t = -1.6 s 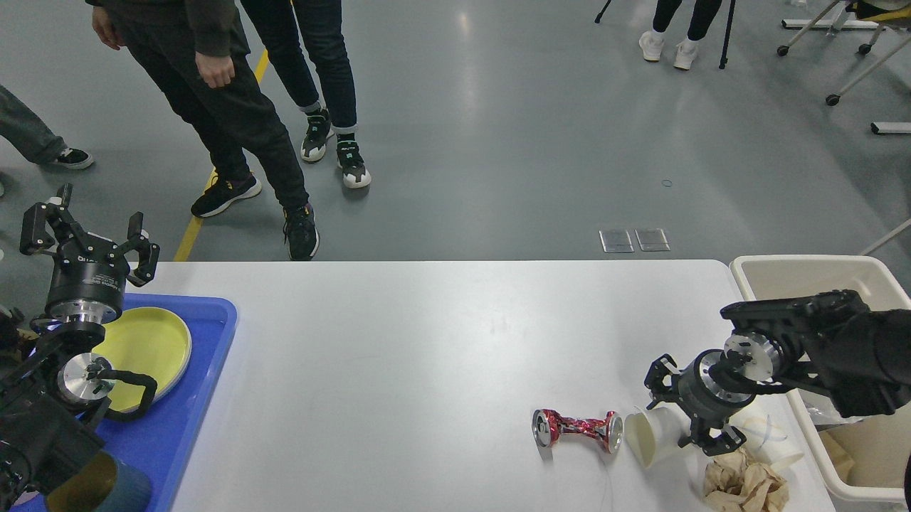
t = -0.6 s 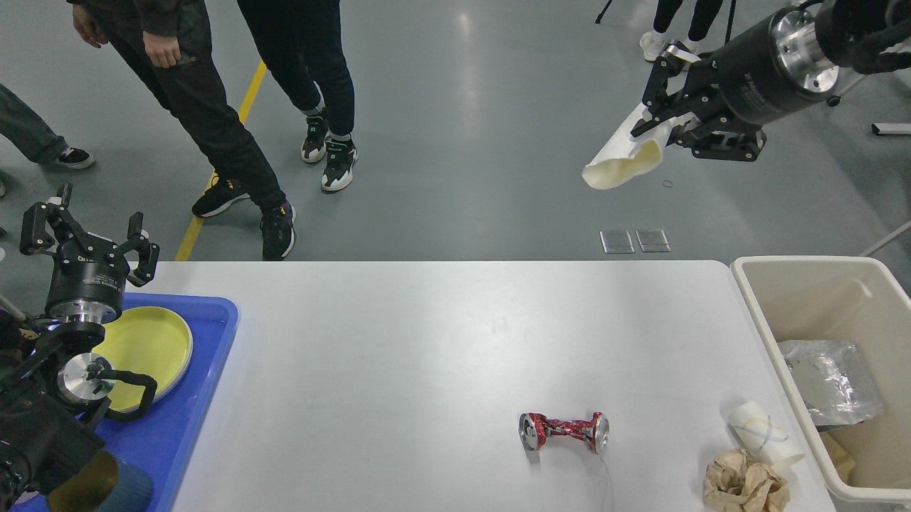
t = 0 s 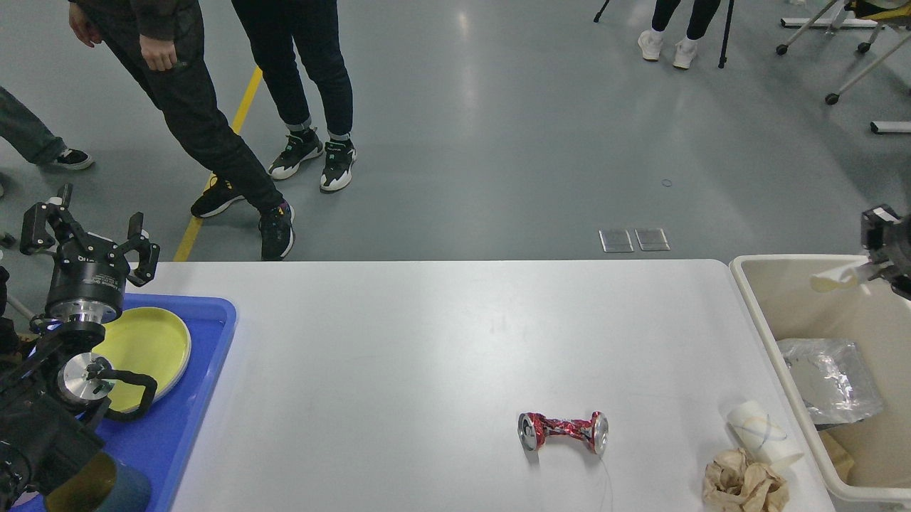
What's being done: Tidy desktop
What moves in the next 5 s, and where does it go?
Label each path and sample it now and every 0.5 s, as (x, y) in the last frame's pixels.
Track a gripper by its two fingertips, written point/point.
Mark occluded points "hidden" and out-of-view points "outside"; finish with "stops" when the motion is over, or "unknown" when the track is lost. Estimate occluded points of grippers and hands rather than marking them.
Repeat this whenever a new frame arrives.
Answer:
plain white paper cup: (845, 274) (825, 344) (804, 407) stops
crushed red can: (564, 432) (564, 432) (564, 432) (564, 432) (564, 432) (564, 432) (568, 433) (572, 436) (571, 409) (586, 298) (688, 158)
robot's right gripper: (869, 252)/(899, 301) (892, 320)/outside (753, 212)/(803, 254) (609, 192)/(684, 211) (582, 353)/(647, 361) (581, 410)/(630, 419) (598, 410)/(631, 417) (601, 411)/(620, 415) (598, 415)/(605, 416) (612, 270)/(618, 271) (713, 124)/(720, 128)

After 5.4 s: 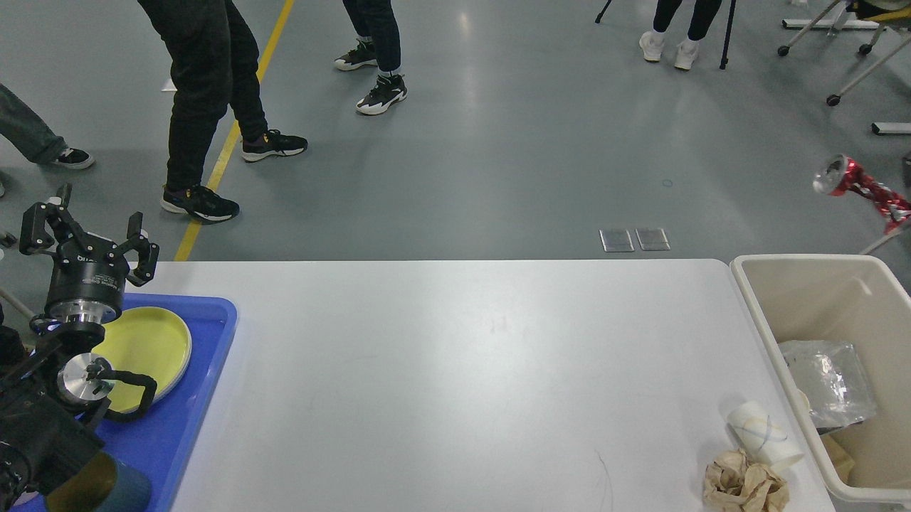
plain white paper cup: (799, 405) hidden (823, 415) (822, 414) (820, 412) hidden hidden hidden (821, 414) stops
crushed red can: (865, 192) (837, 417) (854, 418) (852, 416) (850, 415) (851, 415) (851, 415) hidden (851, 415) stops
crumpled brown paper: (746, 482) (746, 482) (746, 482) (746, 482) (746, 482) (746, 482) (744, 486) (737, 464) (718, 341) (762, 194) (893, 308)
patterned white paper cup: (764, 437) (764, 437) (764, 437) (764, 437) (764, 437) (764, 437) (763, 437) (758, 440) (744, 446) (754, 444) (752, 445)
robot's right gripper: outside outside (754, 184)/(813, 219) (676, 212)/(751, 221) (727, 387)/(797, 402) (730, 447)/(798, 471) (714, 482)/(767, 506) (727, 499)/(727, 499) (724, 374)/(724, 374) (788, 157)/(788, 157) outside

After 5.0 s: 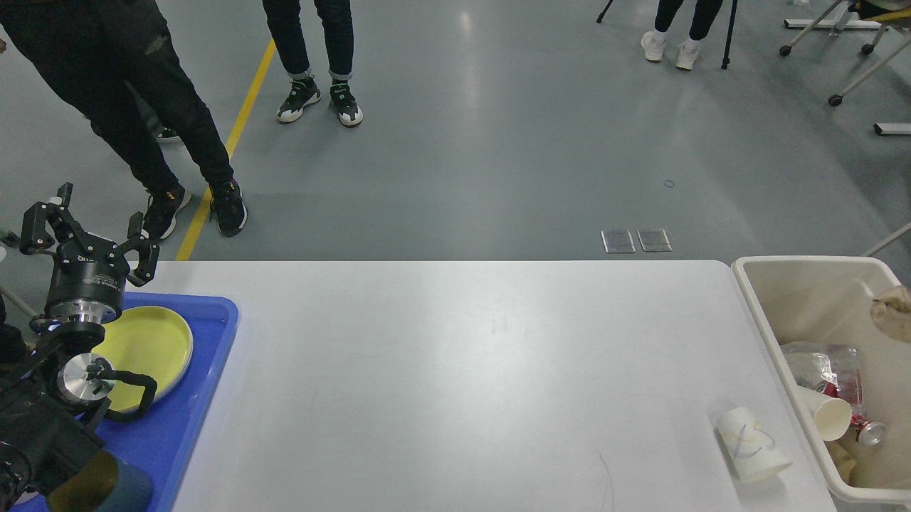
patterned white paper cup: (752, 445) (743, 447) (757, 442) (757, 444) (756, 444) (752, 447) (749, 444) (735, 385) (787, 239) (851, 239) (822, 314)
robot's right gripper: outside (832, 256)/(889, 298) (668, 209)/(744, 212) (697, 373)/(765, 360) (716, 428)/(778, 411) (716, 446)/(775, 431) (742, 438)/(743, 438) (725, 377)/(725, 377) (761, 148)/(761, 148) (876, 237)/outside (854, 280)/(906, 326)

